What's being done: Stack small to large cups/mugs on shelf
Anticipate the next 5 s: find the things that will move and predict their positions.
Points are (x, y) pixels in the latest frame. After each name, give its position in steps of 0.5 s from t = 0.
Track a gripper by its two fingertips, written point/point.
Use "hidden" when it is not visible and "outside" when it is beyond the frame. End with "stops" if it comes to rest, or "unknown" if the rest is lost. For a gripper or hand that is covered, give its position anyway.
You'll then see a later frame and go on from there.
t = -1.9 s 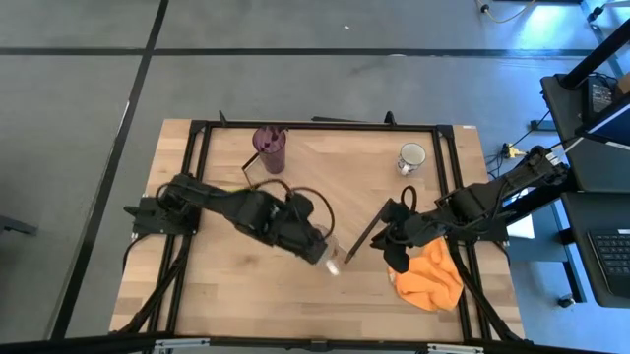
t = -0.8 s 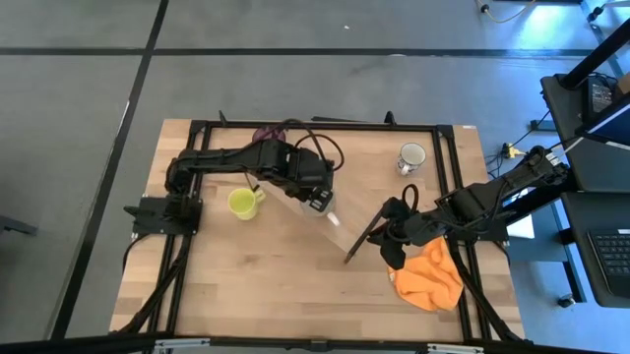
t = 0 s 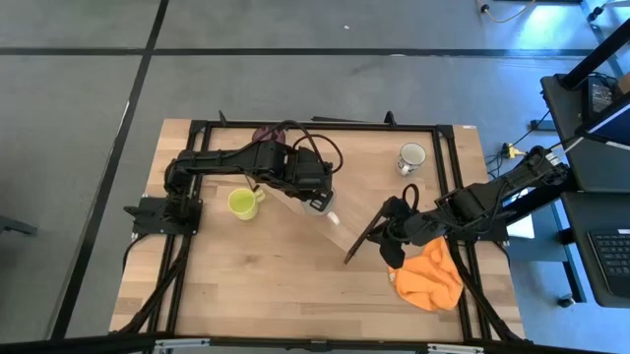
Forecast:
robot's left gripper: (306, 188)/(308, 189) (306, 185)/(308, 186) (306, 185)/(310, 187) (304, 177)/(307, 179) (301, 180)/(305, 182) (290, 208)/(294, 211) (282, 220)/(286, 221) (288, 213)/(292, 214) (286, 213)/(290, 214) (288, 206)/(292, 207) (292, 203)/(296, 203)
robot's right gripper: (367, 239)/(369, 235) (367, 239)/(369, 235) (367, 239)/(369, 235) (367, 240)/(369, 235) (369, 239)/(370, 234) (354, 231)/(354, 231) (348, 209)/(348, 209) (346, 199)/(346, 199) (340, 207)/(340, 207) (339, 199)/(339, 199) (336, 202)/(336, 202)

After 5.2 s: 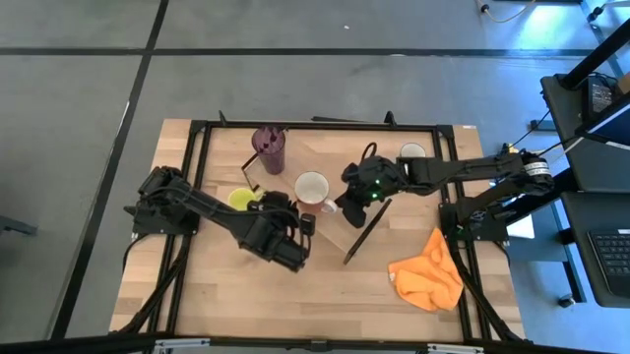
robot's left gripper: (292, 202)/(296, 202) (296, 194)/(300, 195) (293, 193)/(297, 194) (295, 217)/(298, 218) (294, 232)/(297, 234) (297, 243)/(300, 245) (298, 255)/(301, 257) (301, 259)/(304, 262) (314, 240)/(317, 243) (328, 234)/(331, 236) (325, 228)/(328, 230)
robot's right gripper: (332, 205)/(332, 205) (331, 216)/(331, 216) (331, 212)/(332, 212) (329, 206)/(329, 206) (327, 209)/(327, 209) (320, 211)/(320, 211) (316, 205)/(316, 205) (318, 208)/(318, 208) (334, 208)/(334, 208) (345, 206)/(345, 206) (348, 210)/(349, 210)

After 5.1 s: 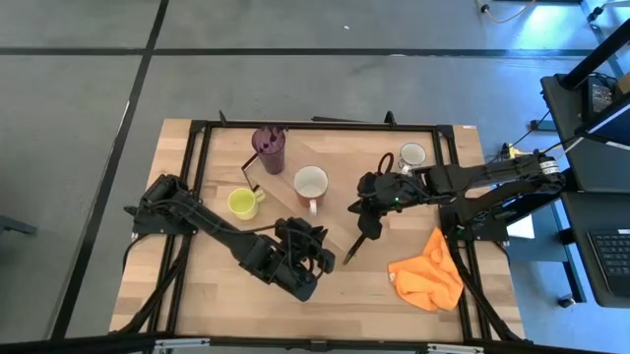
robot's left gripper: (324, 228)/(327, 230) (320, 223)/(323, 225) (314, 221)/(318, 223) (314, 227)/(318, 229) (323, 217)/(326, 220) (323, 212)/(326, 214) (318, 211)/(321, 213) (309, 211)/(312, 213) (303, 214)/(305, 215) stops
robot's right gripper: (348, 210)/(349, 210) (350, 210)/(350, 210) (351, 210)/(351, 210) (349, 212)/(349, 211) (348, 209)/(348, 209) (348, 212)/(348, 211) (348, 212)/(349, 211) (348, 206)/(348, 206) (338, 198)/(338, 198) (328, 188)/(328, 188) (326, 185)/(326, 185)

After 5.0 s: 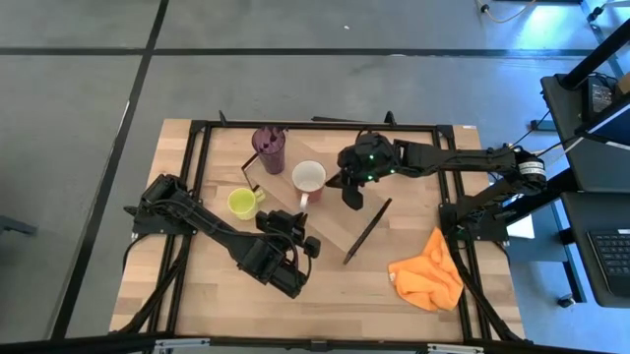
robot's left gripper: (304, 214)/(306, 215) (304, 214)/(307, 215) (302, 207)/(304, 208) (299, 206)/(302, 207) (296, 204)/(298, 205) (295, 204)/(298, 205) (294, 202)/(296, 204) (292, 201)/(295, 202) (292, 202)/(295, 203) (306, 212)/(308, 214) (307, 209)/(309, 210)
robot's right gripper: (326, 185)/(326, 185) (321, 187)/(321, 187) (321, 192)/(321, 191) (320, 191)/(320, 190) (320, 188)/(320, 188) (318, 190)/(318, 190) (317, 189)/(317, 188) (318, 190)/(318, 190) (318, 190)/(318, 189) (325, 188)/(325, 187) (367, 176)/(367, 175)

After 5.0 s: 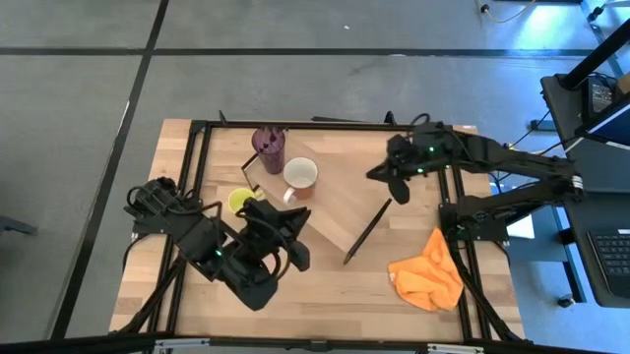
robot's left gripper: (307, 209)/(309, 210) (314, 209)/(317, 211) (293, 191)/(296, 193) (259, 179)/(261, 182) (247, 173)/(249, 176) (243, 156)/(245, 159) (237, 151)/(239, 154) (235, 150)/(237, 152) (235, 151)/(237, 153) stops
robot's right gripper: (367, 176)/(367, 175) (404, 163)/(409, 159) (408, 157)/(418, 152) (399, 160)/(408, 156) (406, 154)/(416, 149) (417, 147)/(427, 144) (415, 153)/(425, 152) (415, 159)/(424, 160) (416, 158)/(418, 158) (411, 160)/(412, 160) (411, 156)/(412, 156)

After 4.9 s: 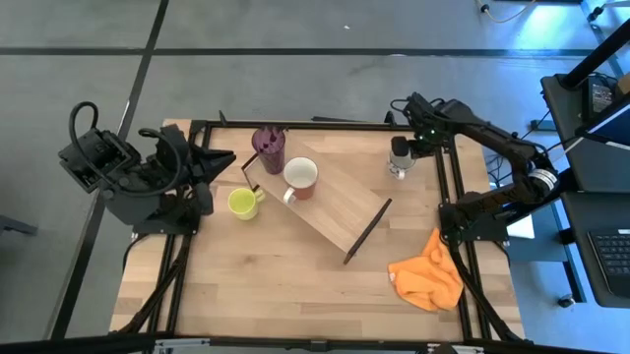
white patterned mug: (401, 161) (404, 149) (381, 172) (358, 195) (343, 208) (338, 207) (335, 205) stops
robot's left gripper: (235, 155)/(236, 157) (235, 158)/(236, 161) (235, 154)/(237, 157) (237, 149)/(238, 152) (238, 152)/(239, 155) (238, 152)/(239, 155) (238, 152)/(239, 155) (239, 153)/(241, 156) (249, 170)/(251, 173) (252, 183)/(254, 185) (252, 196)/(253, 199)
robot's right gripper: (411, 158)/(412, 158) (415, 144)/(416, 144) (389, 166)/(390, 166) (358, 199)/(359, 199) (355, 203)/(357, 202) (348, 200)/(352, 199) (346, 185)/(351, 184) (354, 198)/(358, 196) (357, 201)/(357, 200) (363, 224)/(363, 223) (341, 229)/(341, 229)

